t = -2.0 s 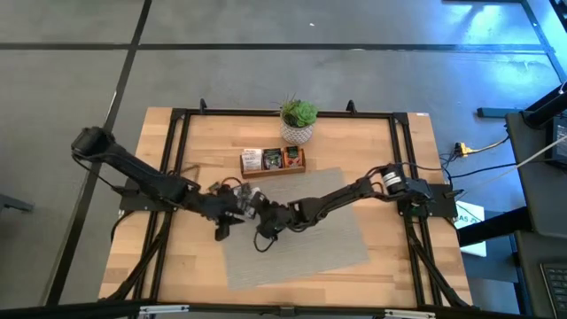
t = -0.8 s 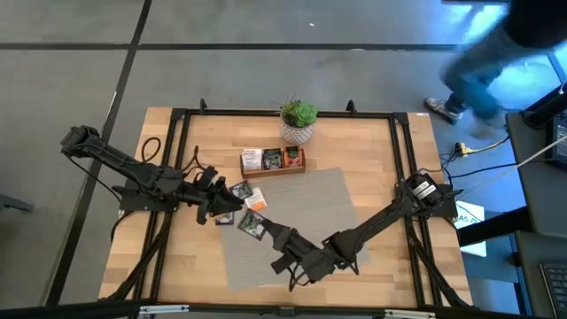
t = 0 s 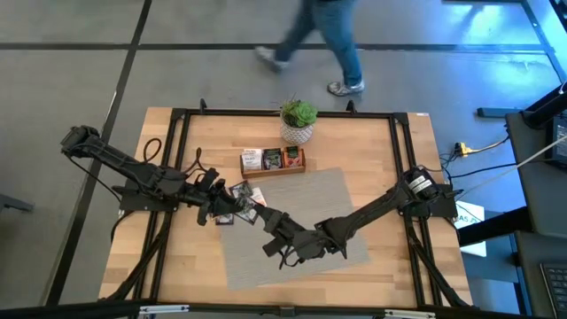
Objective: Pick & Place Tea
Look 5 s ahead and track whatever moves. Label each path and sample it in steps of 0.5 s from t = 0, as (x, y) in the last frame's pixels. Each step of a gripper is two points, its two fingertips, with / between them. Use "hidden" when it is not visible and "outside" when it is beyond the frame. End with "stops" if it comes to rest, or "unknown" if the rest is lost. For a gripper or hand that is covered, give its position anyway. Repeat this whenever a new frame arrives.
black tea packet: (247, 210) (251, 204) hidden hidden (273, 160) stops
gray placemat: (291, 228) (291, 228) (286, 231) (281, 234) stops
robot's left gripper: (243, 206)/(242, 209) (244, 203)/(244, 203) (251, 172)/(251, 172) (263, 161)/(263, 161) (270, 156)/(270, 156) (273, 158)/(273, 159) (273, 159)/(273, 160) (274, 160)/(274, 160) (271, 147)/(272, 151) (256, 154)/(257, 159) (236, 189)/(237, 192)
robot's right gripper: (255, 206)/(254, 206) (268, 197)/(268, 194) (307, 207)/(307, 200) (326, 206)/(328, 201) (315, 214)/(316, 208) (314, 213)/(316, 208) (314, 213)/(315, 208) (314, 213)/(315, 208) (314, 213)/(315, 208) (308, 213)/(309, 208) (284, 206)/(284, 199)

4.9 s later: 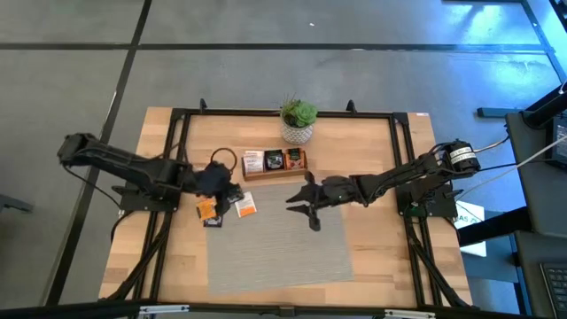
dark green tea packet: (232, 194) (232, 194) (232, 194) (234, 195) (237, 196) (238, 197) (238, 197) (239, 197) (240, 197) (244, 191) hidden
robot's left gripper: (239, 188)/(240, 192) (225, 191)/(227, 195) (222, 195)/(224, 198) (224, 195)/(226, 199) (225, 197)/(227, 200) (227, 197)/(229, 200) stops
robot's right gripper: (287, 209)/(286, 202) (279, 194)/(279, 189) (257, 199)/(259, 187) (244, 195)/(250, 187) (242, 197)/(249, 191) (242, 199)/(249, 193) (243, 198)/(249, 195) (242, 199)/(247, 196) (244, 198)/(245, 197) (249, 192)/(249, 192) (287, 166)/(287, 165)

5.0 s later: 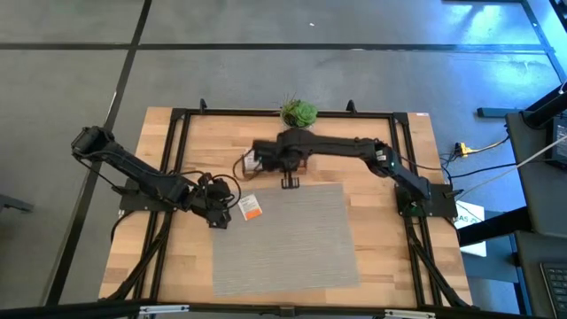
white and orange tea packet: (251, 207) (251, 207) (251, 207) (251, 207) (251, 207) (252, 207) (252, 206) (252, 206) (252, 206) (252, 202) (252, 184)
robot's left gripper: (230, 197)/(232, 200) (230, 197)/(232, 200) (230, 197)/(232, 200) (234, 196)/(235, 199) (249, 212)/(250, 216) (249, 219)/(249, 223) stops
robot's right gripper: (287, 166)/(287, 165) (279, 159)/(279, 158) (281, 160)/(281, 160) (280, 154)/(280, 148) (261, 179)/(260, 172) (257, 189)/(256, 182) (255, 192)/(257, 186) (251, 200)/(255, 191) (251, 201)/(257, 193) (252, 205)/(255, 200) (254, 199)/(254, 199)

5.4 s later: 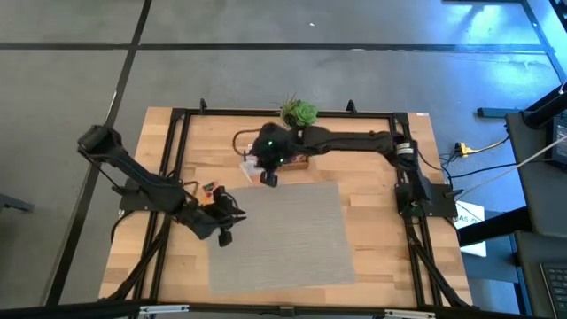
white and orange tea packet: (252, 169) (256, 159) stops
robot's left gripper: (246, 214)/(247, 218) (244, 210)/(244, 215) (244, 210)/(244, 214) (244, 210)/(245, 214) (244, 210)/(245, 214) (244, 212)/(245, 216) (244, 213)/(244, 217) (232, 219)/(233, 223) (208, 213)/(210, 216) (198, 215)/(200, 217) (199, 214)/(202, 216)
robot's right gripper: (255, 170)/(255, 169) (258, 156)/(258, 156) (259, 153)/(259, 153) (257, 159)/(257, 159) (259, 161)/(259, 161) (258, 163)/(258, 160) (259, 156)/(263, 147) (268, 181)/(270, 171) (245, 199)/(245, 187) (238, 205)/(238, 193) (222, 209)/(222, 198)

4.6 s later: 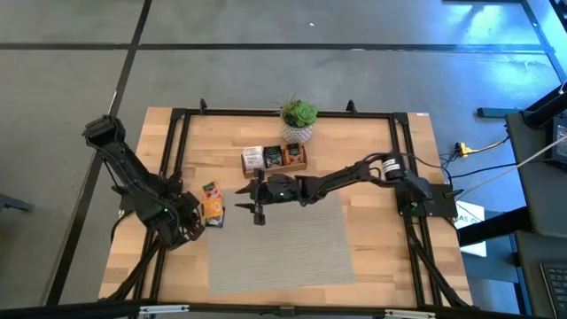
robot's left gripper: (197, 216)/(200, 218) (199, 214)/(202, 216) (199, 214)/(202, 217) (200, 214)/(202, 216) (201, 212)/(203, 216) (206, 214)/(206, 218) (211, 211)/(211, 215) (216, 204)/(216, 208) (218, 199)/(217, 206) (220, 197)/(218, 208) (221, 195)/(220, 206)
robot's right gripper: (235, 205)/(236, 194) (220, 208)/(220, 197) (221, 209)/(221, 199) stops

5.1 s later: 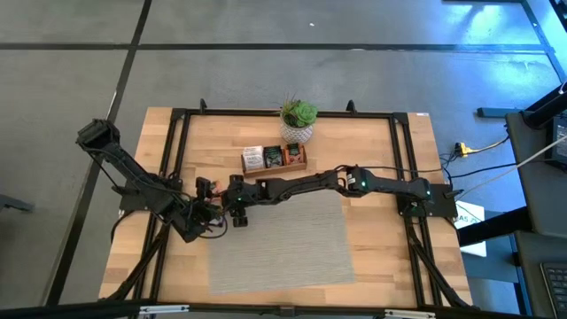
robot's right gripper: (224, 209)/(224, 198) (223, 206)/(222, 195) (228, 205)/(227, 195) (225, 203)/(225, 192) (223, 212)/(224, 202) (222, 204)/(225, 197) (226, 199)/(226, 199) (248, 191)/(248, 191) (287, 160)/(287, 160) (298, 158)/(298, 157) (297, 157)/(297, 156)

